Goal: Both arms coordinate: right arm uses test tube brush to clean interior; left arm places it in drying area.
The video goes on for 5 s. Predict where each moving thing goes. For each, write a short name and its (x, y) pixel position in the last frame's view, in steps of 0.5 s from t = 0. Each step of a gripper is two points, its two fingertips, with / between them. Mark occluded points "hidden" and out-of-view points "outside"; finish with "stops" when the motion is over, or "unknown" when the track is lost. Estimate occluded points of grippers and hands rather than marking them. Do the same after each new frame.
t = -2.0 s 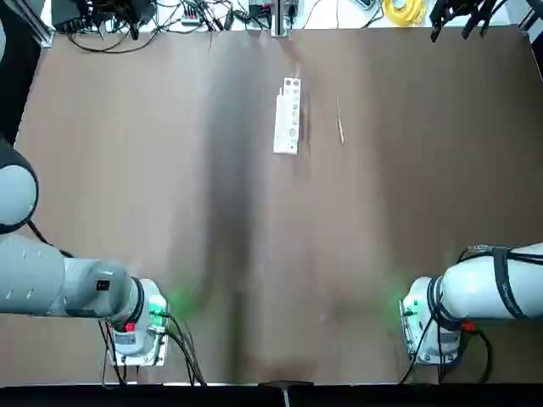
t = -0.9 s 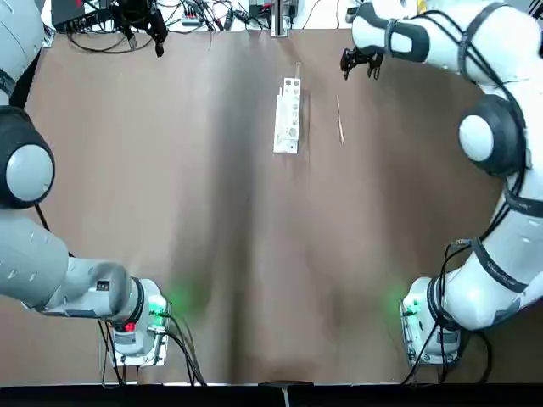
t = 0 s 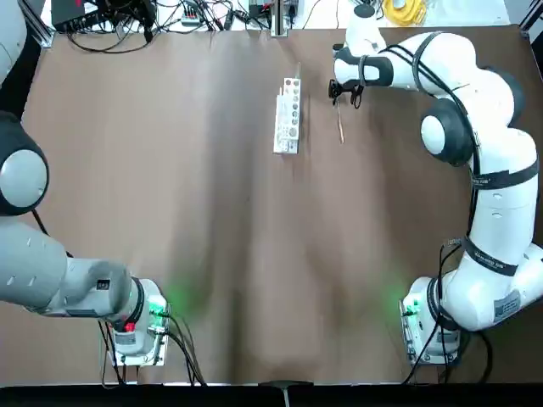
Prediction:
thin test tube brush: (340, 121) (340, 121) (340, 121) (340, 121) (340, 121) (340, 121) (341, 119) (349, 110) (351, 102) (351, 95) (338, 82)
right gripper: (333, 105)/(353, 104) (333, 109)/(350, 109) (333, 111)/(346, 110) (336, 111)/(343, 110) (338, 111)/(340, 111) (337, 111)/(339, 111) (336, 108)/(338, 107) (341, 100)/(344, 99) (341, 93)/(343, 92) (338, 87)/(341, 86) (326, 70)/(328, 71)

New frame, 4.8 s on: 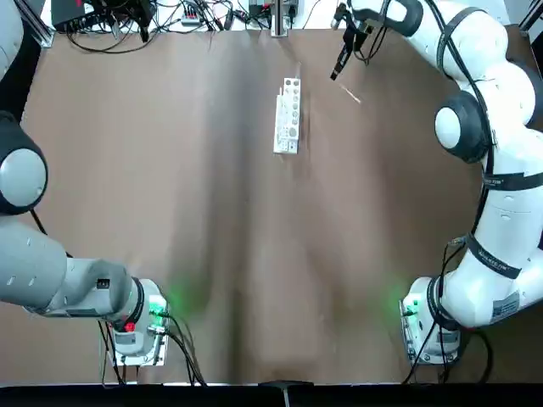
thin test tube brush: (344, 88) (329, 72) (314, 48) (301, 41) (298, 44) (298, 48) (298, 52) stops
right gripper: (332, 79)/(334, 79) (318, 58)/(319, 58) (308, 30)/(309, 31) (300, 17)/(301, 20) (298, 21)/(299, 24) (298, 25)/(299, 29) (298, 29)/(299, 32) (298, 29)/(299, 32) (297, 28)/(298, 31) (297, 29)/(297, 32) (296, 32)/(297, 36)

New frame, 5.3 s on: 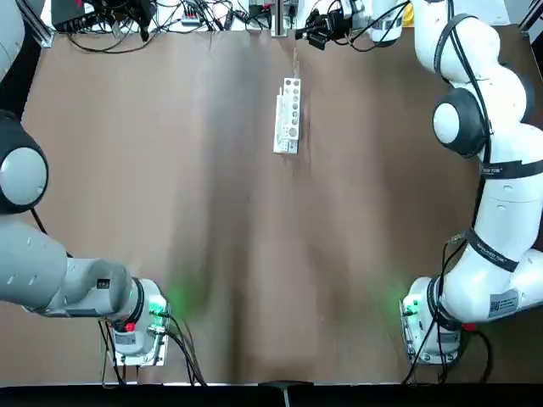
thin test tube brush: (295, 56) (296, 48) (298, 45) (299, 45) (298, 46) (299, 48) (299, 50) (300, 52) (299, 54) (298, 61) (297, 70)
right gripper: (295, 34)/(296, 37) (297, 26)/(298, 29) (300, 21)/(301, 24) (301, 21)/(301, 25) (300, 23)/(301, 26) (301, 24)/(301, 28) (301, 27)/(302, 30) (301, 29)/(302, 32) (300, 31)/(301, 34) (299, 38)/(300, 42) (298, 47)/(299, 51)

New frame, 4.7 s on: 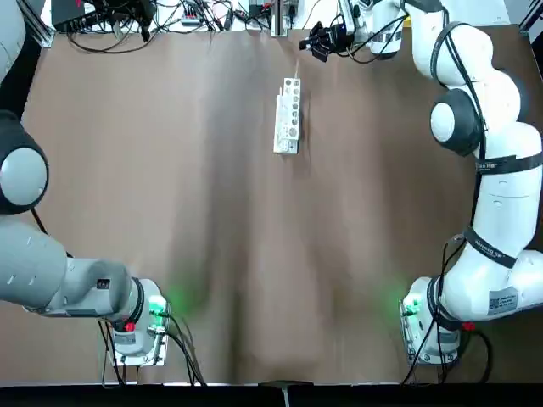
thin test tube brush: (298, 67) (297, 73) (296, 73) (296, 72) (297, 66) (298, 60) (299, 53) (307, 39) (332, 51) (352, 70) (363, 86)
left gripper: (146, 41)/(117, 38) (148, 42)/(119, 38) (159, 47)/(134, 43) (175, 53)/(156, 45) (197, 55)/(189, 45) (219, 58)/(222, 44) (247, 61)/(248, 43) (273, 68)/(271, 48) (286, 78)/(283, 59) (294, 85)/(292, 66) (298, 86)/(297, 70)
right gripper: (299, 44)/(300, 47) (298, 50)/(299, 54) (298, 51)/(299, 55) (298, 50)/(299, 53) (299, 44)/(300, 47) (300, 38)/(301, 41) (301, 30)/(302, 33) (309, 15)/(310, 19) (331, 32)/(332, 35) (346, 52)/(347, 55) (353, 68)/(355, 71)

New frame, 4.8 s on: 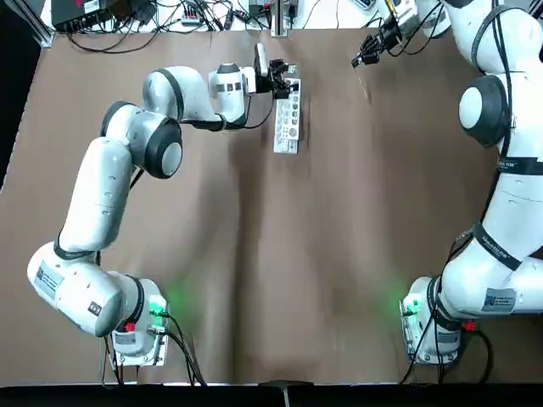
thin test tube brush: (361, 82) (364, 91) (367, 97) (365, 98) (363, 98) (356, 101) (349, 111) (347, 114) stops
clear glass test tube: (297, 82) (297, 82) (297, 83) (297, 85) (296, 87) (297, 77) (299, 61) (295, 50) (288, 43) (284, 42) (281, 41)
left gripper: (298, 87)/(296, 69) (300, 83)/(298, 72) (300, 80)/(300, 75) (301, 80)/(300, 75) (301, 80)/(300, 75) (303, 67)/(302, 63) (304, 49)/(303, 44) (300, 35)/(299, 30) (293, 25)/(292, 21) (286, 24)/(285, 20) (281, 27)/(281, 24)
right gripper: (353, 64)/(355, 66) (354, 76)/(355, 77) (356, 83)/(357, 84) (356, 84)/(358, 85) (356, 85)/(359, 86) (352, 88)/(355, 89) (347, 97)/(349, 97) (345, 100)/(348, 100) (345, 103)/(348, 103) (345, 97)/(354, 100) (344, 81)/(365, 88)

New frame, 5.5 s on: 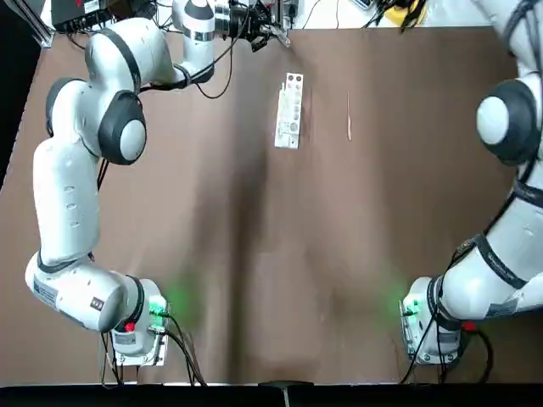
clear glass test tube: (280, 36) (279, 32) (275, 35) (280, 41) (280, 48) (278, 49) (281, 49) (283, 50) (284, 54) stops
left gripper: (277, 32)/(279, 29) (277, 37)/(278, 33) (275, 47)/(275, 43) (283, 55)/(283, 51) (284, 65)/(284, 60) (281, 66)/(281, 61) (285, 64)/(284, 59) (287, 65)/(286, 60) (288, 69)/(287, 64) stops
right gripper: (365, 28)/(401, 32) outside (441, 8)/(473, 11) (441, 8)/(473, 12) (440, 10)/(473, 14) (441, 15)/(473, 19) (442, 15)/(474, 19) (445, 14)/(478, 19) stops

